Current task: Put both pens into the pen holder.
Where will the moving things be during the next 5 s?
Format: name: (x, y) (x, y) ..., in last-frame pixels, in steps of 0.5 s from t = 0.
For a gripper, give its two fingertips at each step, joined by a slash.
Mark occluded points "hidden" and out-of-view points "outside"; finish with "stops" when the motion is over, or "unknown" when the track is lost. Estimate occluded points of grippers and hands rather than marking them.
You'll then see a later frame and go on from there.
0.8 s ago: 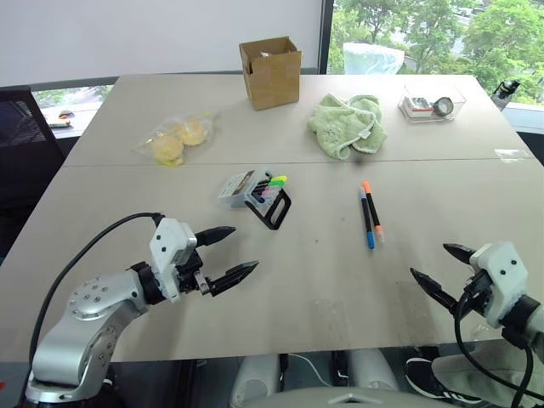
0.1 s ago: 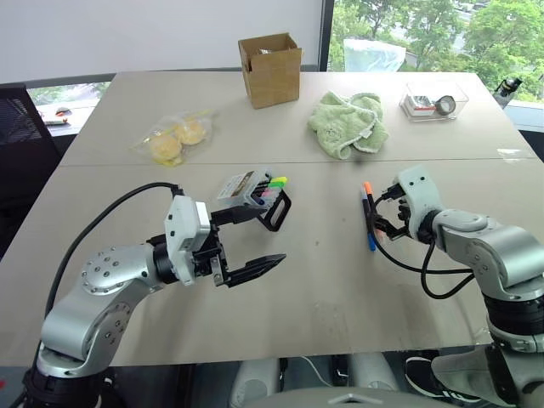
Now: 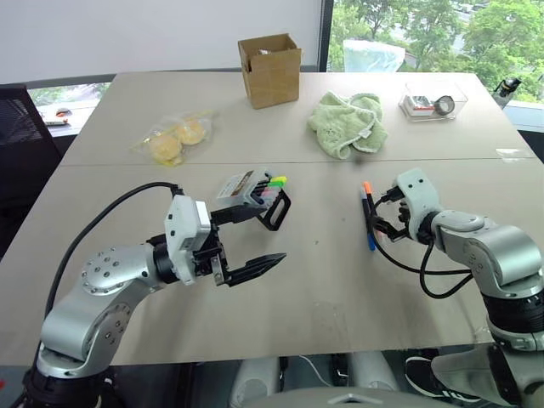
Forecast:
black pen with orange cap: (374, 212) (390, 210) (402, 210) (407, 209) (407, 212) (365, 196) (345, 183) (282, 153) (264, 167) (261, 178) (254, 184)
left gripper: (267, 209)/(286, 253) (277, 206)/(297, 251) (287, 201)/(307, 246) (293, 200)/(312, 244) (299, 203)/(319, 245) (330, 175)/(353, 193) (339, 168)/(352, 173) (282, 144)/(290, 146) (270, 153)/(278, 159) (268, 161)/(282, 181) (268, 184)/(292, 215)
right gripper: (388, 212)/(370, 218) (395, 215)/(382, 219) (406, 217)/(397, 221) (414, 219)/(406, 223) (415, 222)/(408, 225) (374, 214)/(368, 219) (354, 205)/(347, 211) (371, 202)/(348, 229) (378, 206)/(353, 241) (380, 210)/(354, 238) (384, 218)/(354, 235)

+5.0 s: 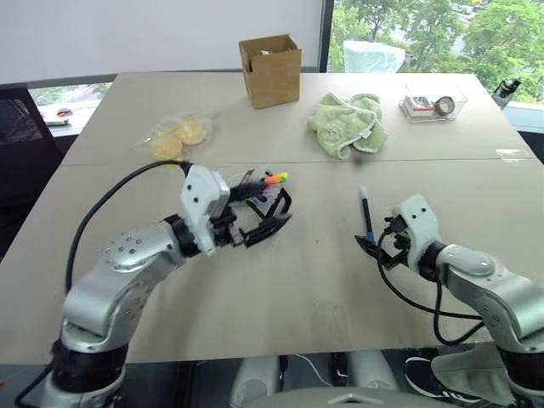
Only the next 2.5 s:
black pen with blue cap: (366, 218) (355, 212) (343, 206) (310, 201) (285, 191) (259, 180)
left gripper: (268, 184)/(292, 215) (292, 193)/(314, 213) (316, 201)/(337, 211) (313, 183)/(323, 189) (298, 172)/(306, 180) (283, 161)/(288, 170)
right gripper: (384, 218)/(354, 235) (367, 215)/(349, 227) (350, 212)/(344, 218) (348, 211)/(337, 225) (360, 204)/(343, 228) (373, 198)/(349, 231)

